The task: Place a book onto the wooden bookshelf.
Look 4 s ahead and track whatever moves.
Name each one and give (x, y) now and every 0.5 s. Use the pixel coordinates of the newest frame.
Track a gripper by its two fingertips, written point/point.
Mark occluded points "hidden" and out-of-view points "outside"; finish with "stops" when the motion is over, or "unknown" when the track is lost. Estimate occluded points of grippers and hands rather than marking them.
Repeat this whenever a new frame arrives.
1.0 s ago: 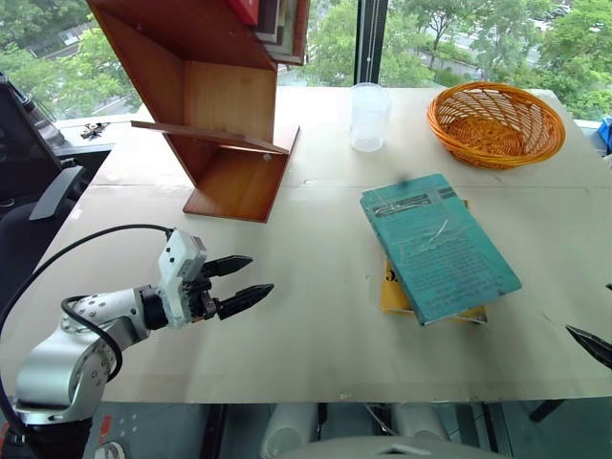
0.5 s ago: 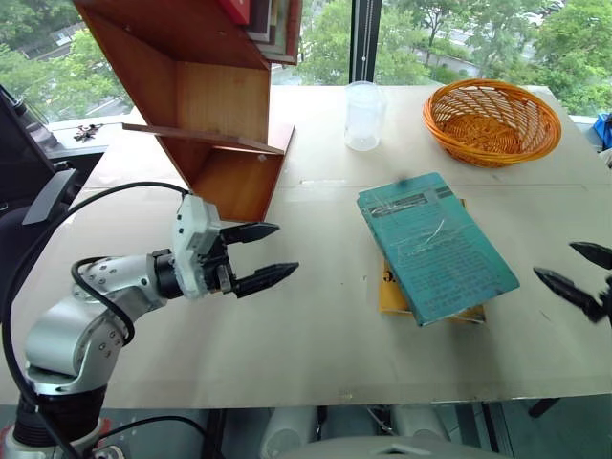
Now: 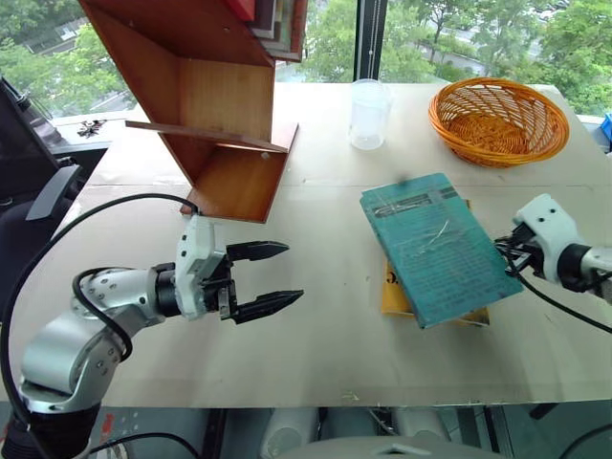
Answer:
teal book: (437, 246) (420, 249) (414, 247) (413, 247) (389, 231) (299, 158) (209, 85) (196, 105) (196, 120)
left gripper: (290, 248)/(304, 292) (285, 249)/(303, 288) (348, 255)/(338, 261) (380, 234)/(369, 245) (355, 224)/(352, 228) (272, 151)/(270, 160) (189, 78)/(188, 92) (219, 114)/(219, 135) (262, 153)/(262, 182)
right gripper: (481, 242)/(481, 248) (469, 243)/(469, 247) (513, 253)/(482, 305) (518, 269)/(480, 316) (521, 269)/(480, 313) (516, 235)/(478, 282) (511, 202)/(476, 250) (496, 179)/(464, 232) (489, 165)/(459, 221)

